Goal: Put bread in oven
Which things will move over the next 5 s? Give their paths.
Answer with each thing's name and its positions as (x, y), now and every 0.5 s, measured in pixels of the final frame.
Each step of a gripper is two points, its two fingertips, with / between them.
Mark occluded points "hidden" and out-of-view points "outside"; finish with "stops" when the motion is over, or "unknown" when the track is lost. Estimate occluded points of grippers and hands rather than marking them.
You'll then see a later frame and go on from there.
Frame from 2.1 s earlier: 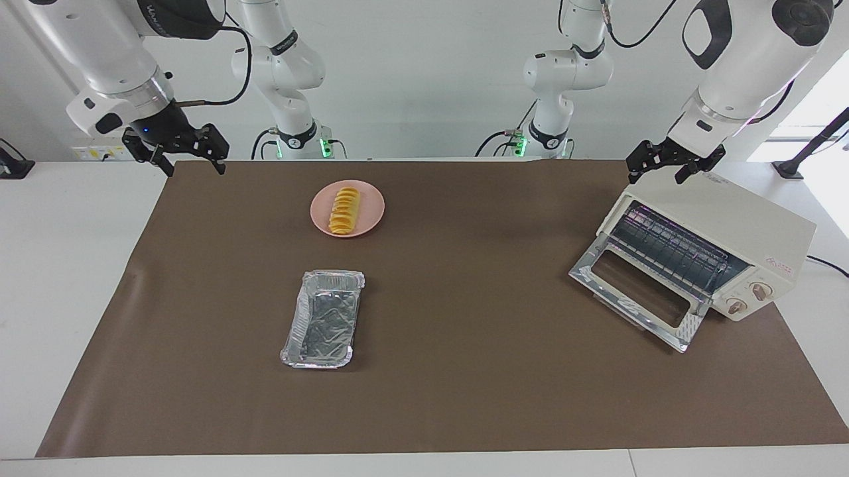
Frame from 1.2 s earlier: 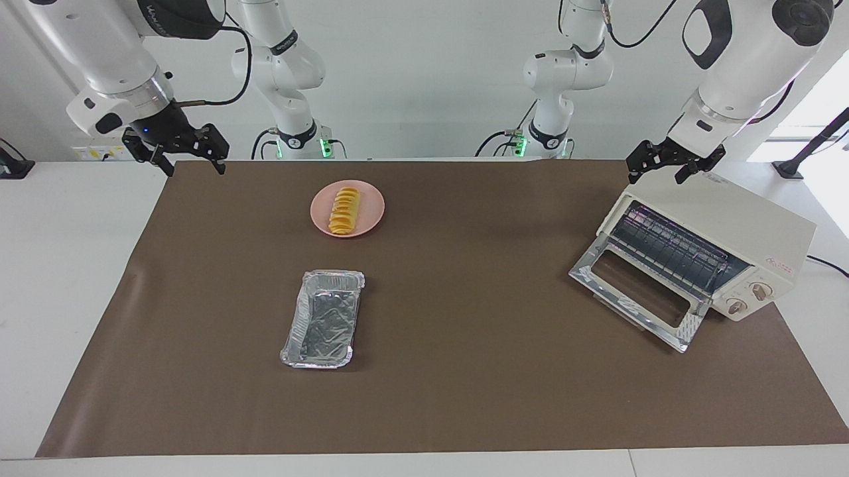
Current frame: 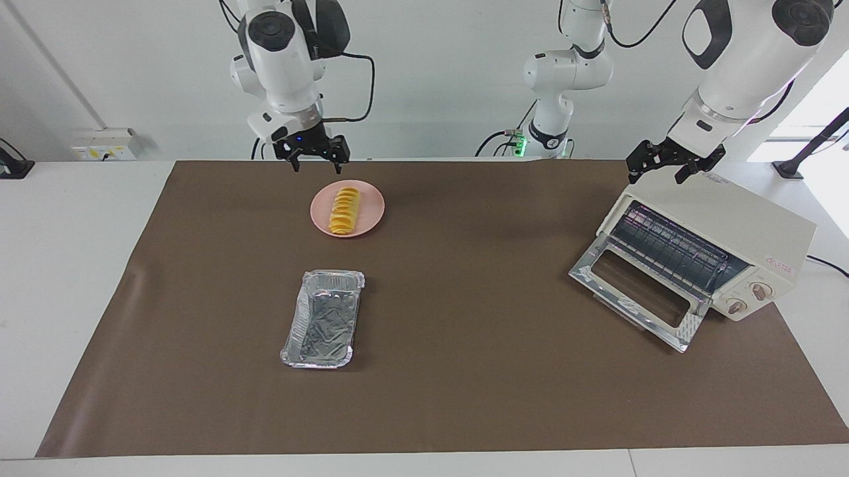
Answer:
yellow ridged bread loaf: (345, 211) (345, 211) (345, 211) (345, 211) (346, 212) (350, 216) (317, 233) (296, 265) (305, 307) (316, 331) (324, 335)
robot's right gripper: (298, 169)/(337, 171) (323, 178)/(357, 182) (333, 200)/(365, 201) (334, 208)/(365, 209) (339, 212)/(362, 213) (351, 212)/(358, 212) (316, 214)/(321, 214) (303, 254)/(309, 253) (306, 301)/(313, 300) (316, 319)/(322, 318) (320, 327)/(331, 326)

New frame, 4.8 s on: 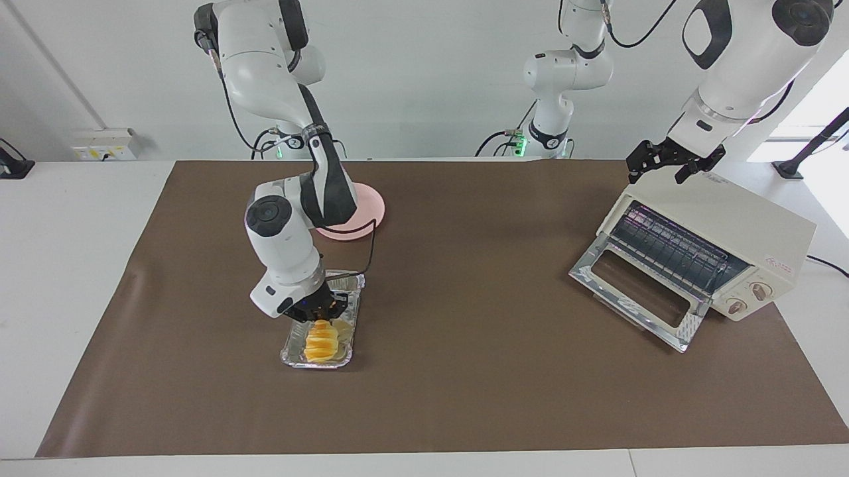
yellow ridged bread loaf: (322, 335) (326, 335) (334, 331) (334, 331) (334, 331) (334, 330) (334, 328) (338, 323) (388, 307) (469, 281) (515, 272)
aluminium foil tray: (324, 318) (324, 319) (326, 321) (326, 321) (326, 321) (325, 320) (326, 318) (332, 313) (384, 295) (468, 270) (516, 262)
robot's right gripper: (323, 326)/(328, 325) (318, 326)/(337, 325) (305, 320)/(344, 318) (277, 308)/(318, 308) (282, 316)/(320, 315) (289, 319)/(311, 318) (302, 319)/(303, 319) (301, 313)/(301, 313) (345, 295)/(346, 295) (442, 266)/(443, 266) (487, 262)/(487, 262)

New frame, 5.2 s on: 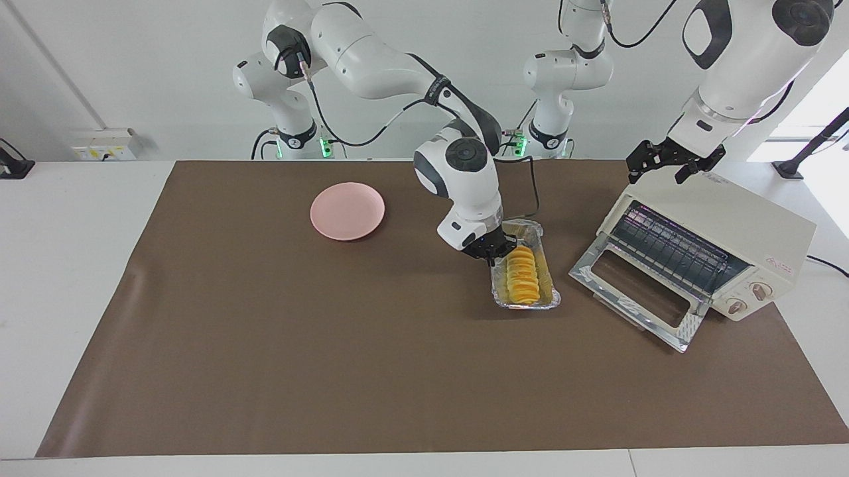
yellow ridged bread loaf: (521, 274) (505, 299) (511, 298) (509, 298) (509, 298) (509, 298) (509, 298) (509, 298) (519, 297) (599, 287) (663, 271)
aluminium foil tray: (523, 265) (504, 291) (509, 289) (508, 289) (508, 289) (508, 289) (508, 289) (508, 289) (518, 289) (595, 277) (666, 272)
robot's left gripper: (636, 180)/(679, 179) (636, 180)/(679, 179) (634, 180)/(678, 179) (636, 182)/(679, 181) (612, 199)/(656, 200) (506, 258)/(547, 255) (463, 278)/(500, 276) (465, 289)/(493, 286) (491, 292)/(491, 292) (570, 285)/(571, 285) (664, 286)/(665, 286)
robot's right gripper: (491, 265)/(492, 265) (475, 289)/(475, 289) (480, 288)/(481, 288) (466, 286)/(495, 287) (409, 272)/(450, 276) (231, 256)/(279, 253) (164, 206)/(215, 202) (163, 175)/(213, 173) stops

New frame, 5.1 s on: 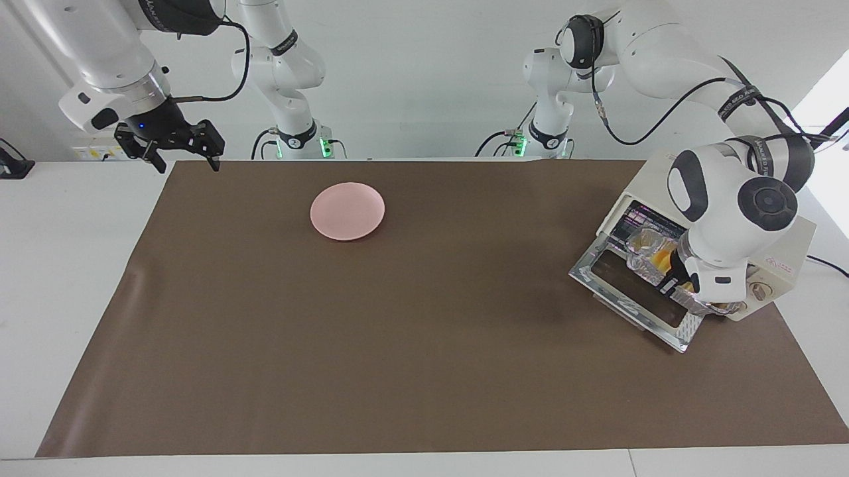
yellow ridged bread loaf: (678, 268) (673, 258) (678, 250) stops
aluminium foil tray: (683, 270) (674, 258) (675, 250) stops
robot's left gripper: (668, 286)/(669, 285) (661, 276)/(661, 275) (664, 263)/(665, 262) (664, 254)/(664, 253) (657, 268)/(682, 248) (668, 259)/(705, 237) (656, 188)/(699, 178) (660, 157)/(703, 150) (650, 165)/(694, 159) (641, 173)/(684, 169) (635, 176)/(678, 174)

